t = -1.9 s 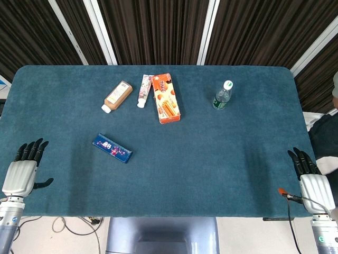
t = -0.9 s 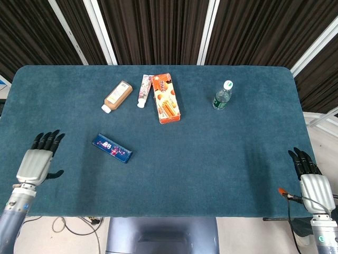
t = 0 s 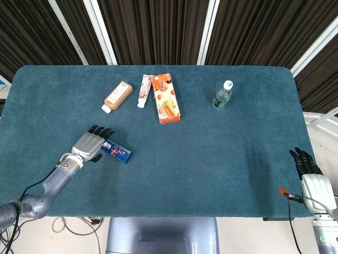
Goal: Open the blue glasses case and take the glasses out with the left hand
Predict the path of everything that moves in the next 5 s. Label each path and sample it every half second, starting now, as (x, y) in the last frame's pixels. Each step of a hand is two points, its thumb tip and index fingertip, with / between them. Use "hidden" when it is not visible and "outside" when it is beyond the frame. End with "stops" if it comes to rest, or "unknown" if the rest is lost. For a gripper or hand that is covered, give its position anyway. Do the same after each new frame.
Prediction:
left robot hand: (102, 155)/(114, 132) (97, 159)/(108, 137) (93, 157)/(102, 133) (95, 156)/(104, 133) (96, 156)/(105, 134) (96, 155)/(105, 133) (97, 153)/(106, 133) (97, 152)/(106, 130) (103, 145)/(112, 123) (109, 141)/(116, 120) (113, 139)/(120, 118)

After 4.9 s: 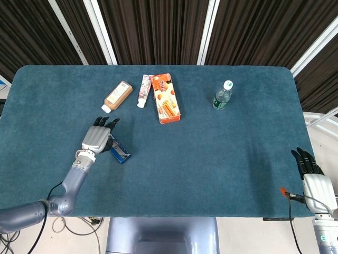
blue glasses case: (115, 146) (115, 145) (120, 142) (122, 141) (122, 141) (122, 141) (121, 140) (119, 140) (112, 144) (110, 157) (110, 161)
wire-rimmed glasses: (115, 147) (116, 146) (116, 146) (116, 146) (116, 146) (116, 146) (115, 146) (113, 146) (114, 150) (116, 157) (117, 159)
left robot hand: (112, 139)/(119, 119) (115, 137)/(122, 117) (120, 135)/(127, 115) (119, 141)/(126, 114) (104, 148)/(112, 116) (93, 152)/(105, 123) (94, 153)/(103, 131) (92, 156)/(101, 138) (92, 168)/(101, 152) (102, 180)/(113, 164) (112, 172)/(127, 151)

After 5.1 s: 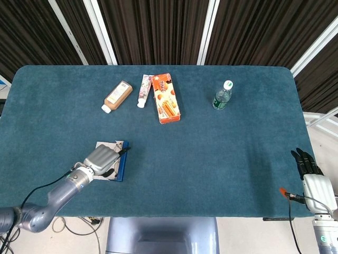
blue glasses case: (110, 161) (110, 161) (104, 163) (96, 175) (95, 183) (95, 186) (95, 186) (95, 186) (95, 186) (94, 185) (94, 178)
wire-rimmed glasses: (117, 159) (117, 159) (112, 160) (102, 167) (96, 173) (95, 176) (95, 176) (95, 176) (95, 176) (95, 175) (96, 168)
left robot hand: (114, 169)/(130, 148) (118, 165)/(136, 145) (104, 166)/(121, 146) (86, 173)/(101, 151) (74, 183)/(91, 159) (73, 186)/(87, 164) (86, 174)/(92, 159) (94, 173)/(98, 162) (96, 172)/(99, 164) (95, 171)/(98, 164) (96, 164)/(99, 157)

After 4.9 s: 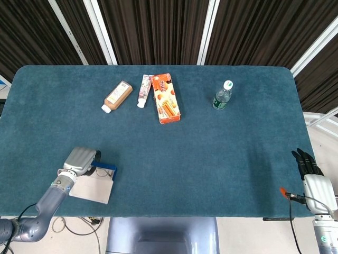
blue glasses case: (93, 181) (99, 164) (105, 149) (105, 146) stops
wire-rimmed glasses: (95, 171) (99, 155) (105, 140) (104, 153) (101, 161) stops
left robot hand: (96, 167)/(98, 160) (100, 151)/(102, 144) (104, 138)/(105, 131) (105, 135)/(106, 128) (101, 134)/(102, 128) (98, 137)/(98, 120) (100, 162)/(102, 152) (99, 165)/(101, 158) (98, 162)/(99, 156) (99, 161)/(100, 157) (100, 162)/(101, 158)

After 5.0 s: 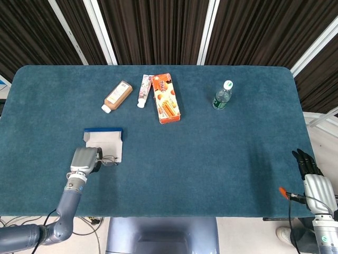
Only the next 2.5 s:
wire-rimmed glasses: (101, 161) (101, 161) (118, 159) (135, 157) (146, 157) (146, 157)
left robot hand: (100, 162)/(101, 158) (101, 162)/(102, 158) (117, 160)/(119, 155) (136, 162)/(138, 151) (136, 165)/(139, 140) (119, 162)/(119, 131)

